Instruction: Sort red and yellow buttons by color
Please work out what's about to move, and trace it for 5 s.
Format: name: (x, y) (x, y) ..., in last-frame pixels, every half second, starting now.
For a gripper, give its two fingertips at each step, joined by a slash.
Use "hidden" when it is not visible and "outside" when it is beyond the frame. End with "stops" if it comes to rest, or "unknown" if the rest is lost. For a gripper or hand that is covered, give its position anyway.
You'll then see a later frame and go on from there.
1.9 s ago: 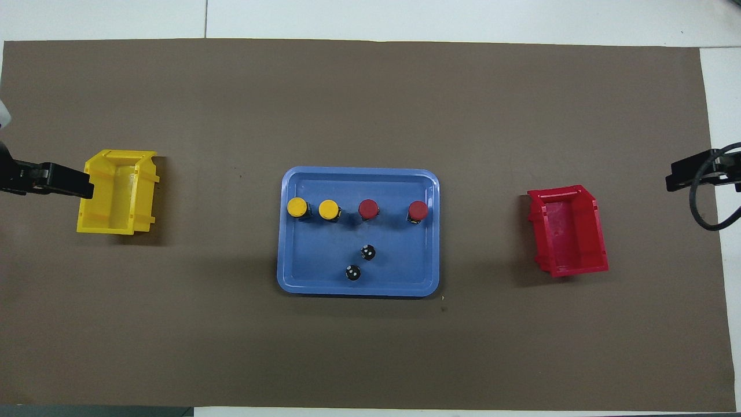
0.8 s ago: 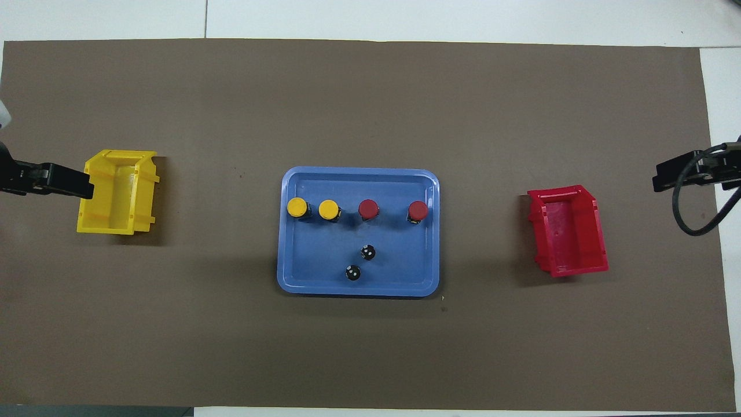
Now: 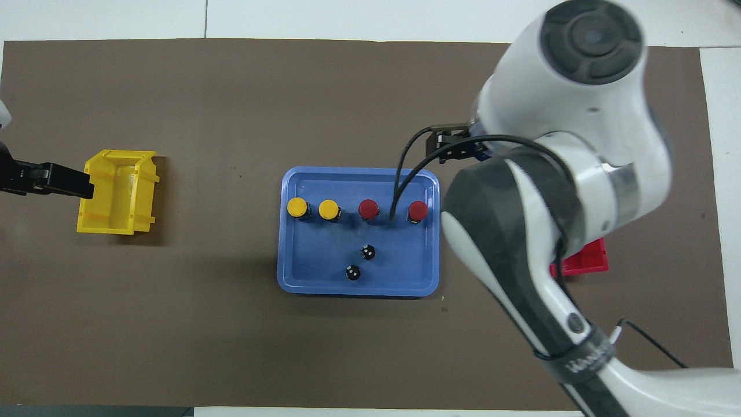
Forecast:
red button: (417, 211) (417, 211) hidden hidden (496, 198) (572, 221) (568, 232) stops
yellow button: (298, 207) (298, 207) (298, 207) (298, 207) (298, 207) (298, 207) (297, 207) (289, 202) (204, 187) (91, 179) (97, 197)
robot's left gripper: (86, 190)/(23, 188) (89, 192)/(26, 190) (89, 193)/(26, 191) (89, 187)/(32, 188) (249, 185)/(216, 189) (301, 191)/(271, 196) (306, 200)/(276, 205) (304, 201)/(286, 205) (221, 169)/(198, 172) (60, 172)/(37, 172) (87, 194)/(66, 193)
robot's right gripper: (485, 160)/(431, 160) (444, 201)/(400, 200) (434, 211)/(401, 210) (428, 211)/(410, 211) (528, 194)/(506, 195) (592, 217)/(573, 220) (580, 227)/(562, 231) (578, 236)/(560, 241) (593, 226)/(561, 234) (483, 183)/(440, 185) (393, 193)/(356, 192)

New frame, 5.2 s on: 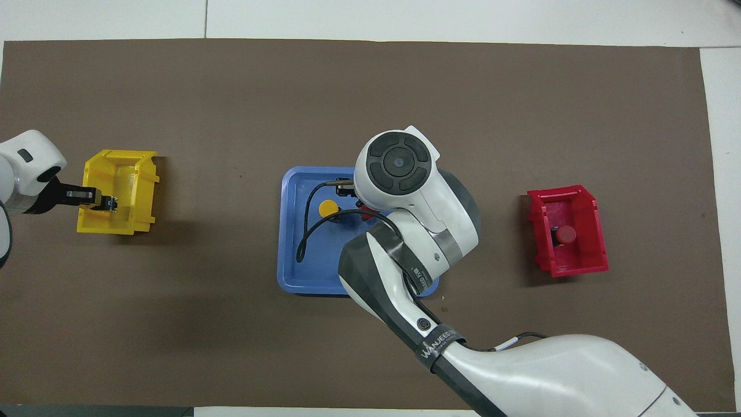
red button: (368, 210) hidden hidden (460, 170) (582, 200) (572, 212) stops
yellow button: (329, 210) (329, 210) (329, 210) (329, 210) (329, 210) (329, 210) hidden hidden (247, 165) (136, 156) (105, 171)
robot's left gripper: (96, 198)/(75, 197) (113, 208)/(91, 207) (112, 201)/(80, 199) (169, 174)/(115, 178) (317, 202)/(268, 211) (340, 199)/(297, 206) (339, 205)/(301, 211) (336, 208)/(317, 212) (252, 158)/(230, 160) (98, 146)/(76, 147) (102, 168)/(81, 170)
robot's right gripper: (390, 192)/(356, 191) (383, 204)/(351, 203) (381, 204)/(362, 203) (506, 163)/(484, 164) (612, 189)/(592, 193) (583, 203)/(565, 208) (579, 210)/(555, 215) (624, 189)/(587, 198) (723, 188)/(663, 199) (736, 187)/(674, 196) (737, 187)/(675, 195)

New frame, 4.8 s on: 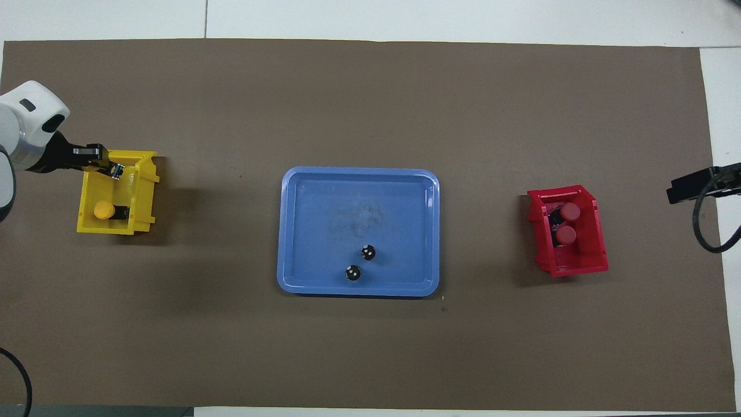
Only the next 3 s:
robot's left gripper: (103, 163)/(82, 164) (108, 172)/(89, 175) (118, 172)/(99, 176) (124, 169)/(101, 175) (107, 158)/(77, 165) (80, 153)/(27, 163) (52, 171)/outside

